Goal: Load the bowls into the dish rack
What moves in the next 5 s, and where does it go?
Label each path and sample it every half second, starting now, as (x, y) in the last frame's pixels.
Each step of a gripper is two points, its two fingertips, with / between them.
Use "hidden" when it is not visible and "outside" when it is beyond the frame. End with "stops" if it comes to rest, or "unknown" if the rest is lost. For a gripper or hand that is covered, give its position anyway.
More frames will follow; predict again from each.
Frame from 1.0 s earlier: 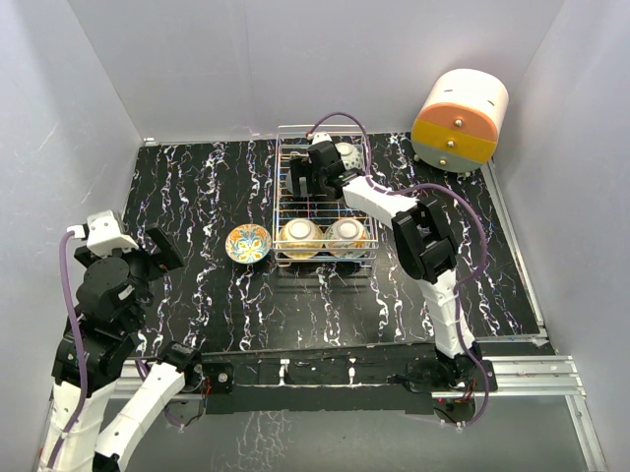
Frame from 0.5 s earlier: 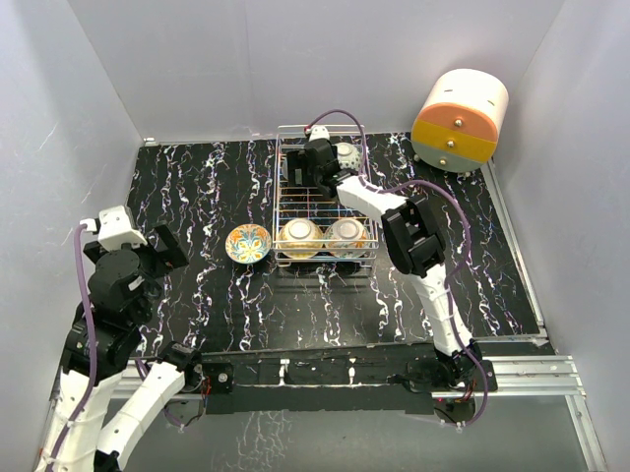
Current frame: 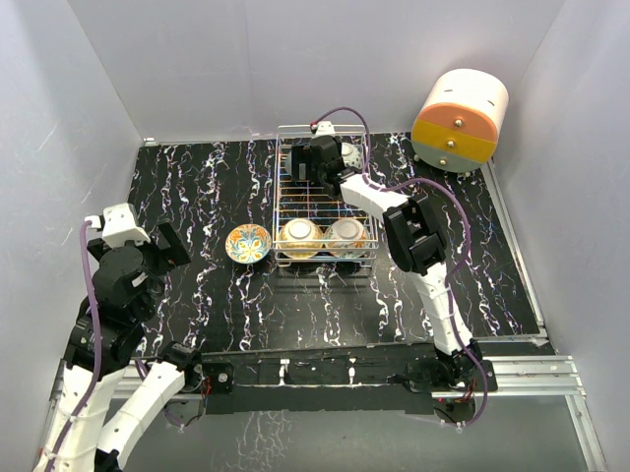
colorful floral bowl: (248, 244) (248, 244) (248, 244) hidden hidden (248, 244) hidden (248, 231) (283, 197) (298, 190) (304, 188)
robot's left gripper: (133, 243)/(176, 231) (134, 242)/(177, 230) (90, 237)/(135, 218) (67, 259)/(111, 236) stops
robot's right gripper: (294, 170)/(323, 168) (293, 180)/(323, 174) (243, 237)/(268, 213) (228, 285)/(245, 258) (236, 272)/(248, 252) (240, 265)/(248, 252) (232, 263)/(234, 260) (241, 224)/(242, 222) (280, 175)/(281, 175) (292, 175)/(293, 177) (296, 173)/(297, 175)

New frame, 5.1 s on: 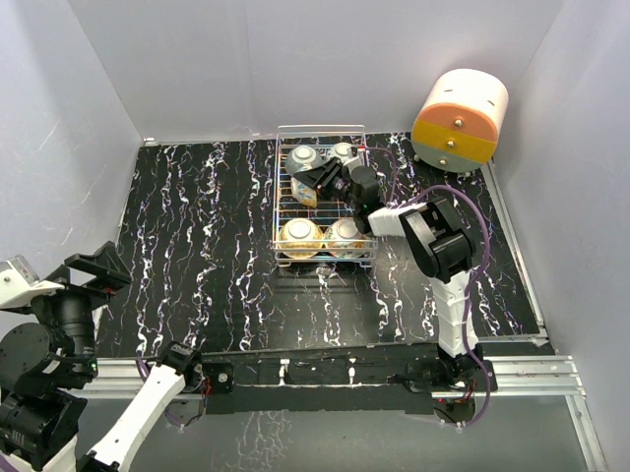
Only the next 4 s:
robot's left gripper: (65, 264)/(109, 240) (66, 263)/(110, 240) (66, 263)/(109, 240) (64, 264)/(109, 240) (65, 264)/(108, 241) (64, 266)/(107, 243) (67, 265)/(110, 242) (74, 259)/(118, 238) (124, 235)/(168, 222)
robot's right gripper: (296, 174)/(299, 178) (303, 172)/(303, 174) (296, 173)/(296, 176) (300, 178)/(302, 187) (298, 172)/(311, 192) (298, 180)/(318, 197) (303, 173)/(329, 183) (315, 156)/(346, 161) (337, 180)/(371, 179)

